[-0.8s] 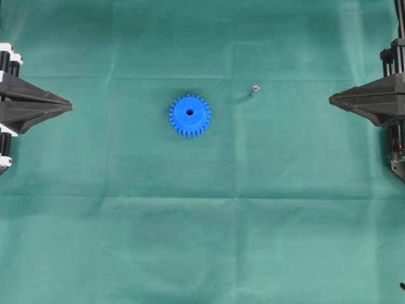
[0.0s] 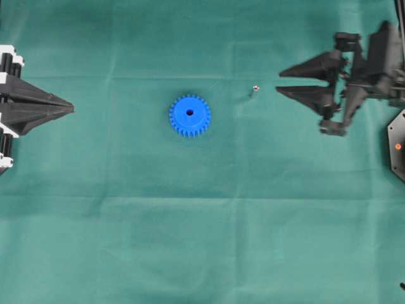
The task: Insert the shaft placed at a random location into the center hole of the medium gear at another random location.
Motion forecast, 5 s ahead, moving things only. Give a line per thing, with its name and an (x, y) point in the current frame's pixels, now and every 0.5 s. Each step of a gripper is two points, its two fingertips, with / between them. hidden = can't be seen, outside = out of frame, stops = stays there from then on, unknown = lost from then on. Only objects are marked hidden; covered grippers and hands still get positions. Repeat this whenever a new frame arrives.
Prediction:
small metal shaft: (254, 91) (254, 91) (254, 91) (254, 91) (246, 90) (237, 89) (224, 91) (190, 104) (189, 106) (190, 108) (189, 110)
robot's right gripper: (271, 91)/(275, 68) (245, 102)/(253, 70) (247, 102)/(255, 74) (251, 90)/(252, 85) (252, 83)/(254, 78) (255, 77)/(256, 72) (217, 89)/(218, 84) (184, 101)/(185, 95) (185, 106)/(186, 101) (184, 108)/(185, 103) (184, 111)/(185, 106)

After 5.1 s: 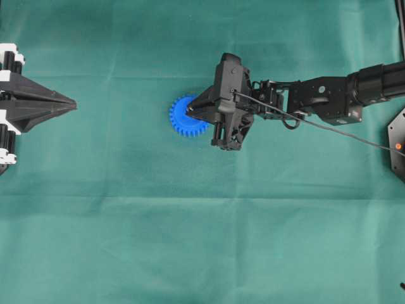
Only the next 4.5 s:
robot's right gripper: (184, 111)/(185, 106) (183, 112)/(183, 107) (181, 126)/(185, 90) (184, 106)/(190, 66) (231, 107)/(236, 65) (274, 106)/(279, 62) stops

